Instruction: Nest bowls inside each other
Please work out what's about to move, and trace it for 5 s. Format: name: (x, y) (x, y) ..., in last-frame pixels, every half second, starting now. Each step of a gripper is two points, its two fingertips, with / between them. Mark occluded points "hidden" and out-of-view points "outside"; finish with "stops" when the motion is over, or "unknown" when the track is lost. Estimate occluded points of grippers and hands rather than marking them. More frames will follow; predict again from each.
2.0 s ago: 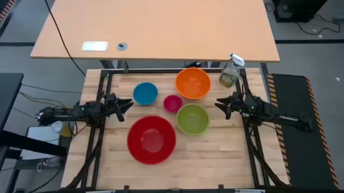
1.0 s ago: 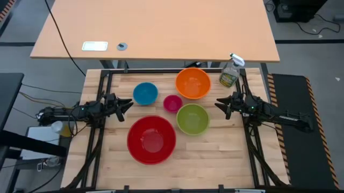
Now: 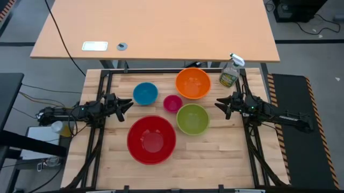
robot's left gripper: (131, 100)/(133, 103) (129, 95)/(129, 97) (128, 94)/(128, 96) (124, 90)/(123, 91) (121, 85)/(120, 85) (128, 84)/(129, 85) (119, 82)/(121, 83) (124, 88)/(127, 90) (126, 85)/(130, 87) stops
robot's right gripper: (215, 104)/(216, 100) (215, 103)/(216, 100) (223, 86)/(224, 84) (227, 81)/(226, 80) (216, 79)/(217, 78) (202, 77)/(203, 75) (197, 73)/(201, 72) (210, 82)/(216, 82) (206, 85)/(215, 85) (201, 87)/(207, 88) (202, 90)/(205, 90)

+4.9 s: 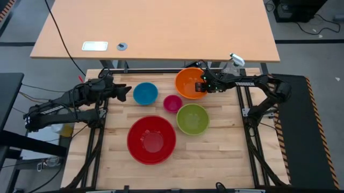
red bowl: (152, 140) (152, 140) (152, 140) (152, 140) (152, 140) (152, 140) (152, 140) (152, 140) (153, 139) (156, 138) (160, 135)
orange bowl: (192, 83) (190, 86) (189, 81) (184, 82) (175, 95) (167, 115) (154, 130) (150, 138) (153, 140) (156, 138) (161, 135)
robot's right gripper: (201, 90)/(205, 90) (203, 89)/(203, 89) (201, 84)/(201, 84) (194, 79)/(194, 79) (183, 88)/(183, 88) (178, 106)/(178, 106) (160, 116)/(160, 116) (159, 127)/(159, 127) (163, 126)/(163, 126) (161, 127)/(165, 123) (171, 124)/(177, 118)

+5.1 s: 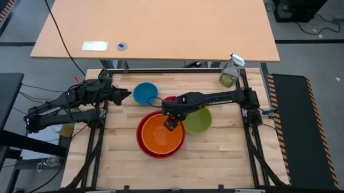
green bowl: (196, 118) (196, 118) (196, 118) (196, 119) (197, 119) (202, 115) (190, 118) (167, 130) (162, 136) stops
robot's left gripper: (127, 90)/(131, 92) (127, 92)/(130, 94) (138, 99)/(141, 103) (141, 102)/(144, 105) (141, 101)/(144, 105) (138, 97)/(141, 101) (134, 95)/(136, 99) (132, 88)/(132, 92) (131, 89)/(133, 93) (129, 96)/(132, 99) (127, 96)/(133, 98)
robot's right gripper: (171, 123)/(177, 117) (192, 106)/(197, 100) (201, 106)/(204, 100) (200, 108)/(202, 105) (201, 109)/(201, 109) (204, 102)/(204, 102) (196, 105)/(196, 105) (171, 118)/(171, 118) (168, 120)/(168, 120) (165, 125)/(167, 120) (167, 113)/(172, 104)

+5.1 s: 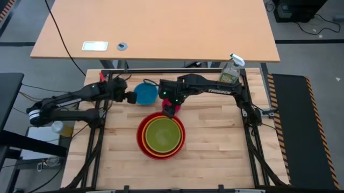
blue bowl: (145, 94) (145, 94) (145, 94) (145, 95) (147, 102) (152, 115) (157, 128) (160, 135) stops
robot's left gripper: (128, 95)/(134, 97) (130, 91)/(137, 92) (134, 96)/(139, 97) (139, 97)/(139, 97) (138, 93)/(138, 93) (142, 97)/(142, 97) (153, 117)/(153, 117) (157, 122)/(157, 123) (155, 122)/(158, 127) (148, 111)/(151, 118) (140, 106)/(143, 110)
robot's right gripper: (167, 111)/(171, 103) (168, 113)/(172, 105) (168, 112)/(171, 105) (166, 112)/(169, 104) (168, 110)/(170, 103) (180, 93)/(183, 87) (192, 84)/(195, 77) (188, 88)/(191, 81) (186, 89)/(190, 82) (178, 99)/(181, 94) (179, 100)/(183, 96)

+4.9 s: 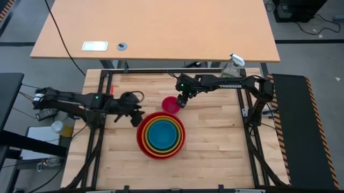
small pink bowl: (171, 105) (172, 105) (173, 106) (173, 100) (169, 113) (164, 131) (163, 135) stops
robot's left gripper: (141, 107)/(144, 112) (139, 102)/(142, 106) (139, 102)/(142, 105) (138, 102)/(141, 105) (134, 96)/(137, 100) (134, 95)/(137, 99) (134, 96)/(137, 99) (134, 96)/(137, 100) (131, 100)/(133, 103) (123, 98)/(124, 100) (131, 99)/(130, 101)
robot's right gripper: (179, 99)/(182, 95) (178, 104)/(181, 101) (178, 101)/(178, 101) (178, 97)/(178, 97) (170, 86)/(170, 86) (164, 121)/(164, 121) (163, 126)/(163, 125) (163, 131)/(164, 128) (166, 120)/(169, 115) (182, 110)/(185, 106) (198, 102)/(199, 100)

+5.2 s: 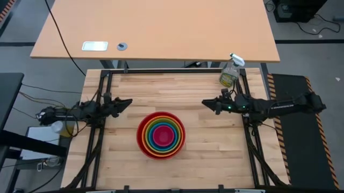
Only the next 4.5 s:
robot's right gripper: (202, 102)/(202, 101) (206, 105)/(206, 104) stops

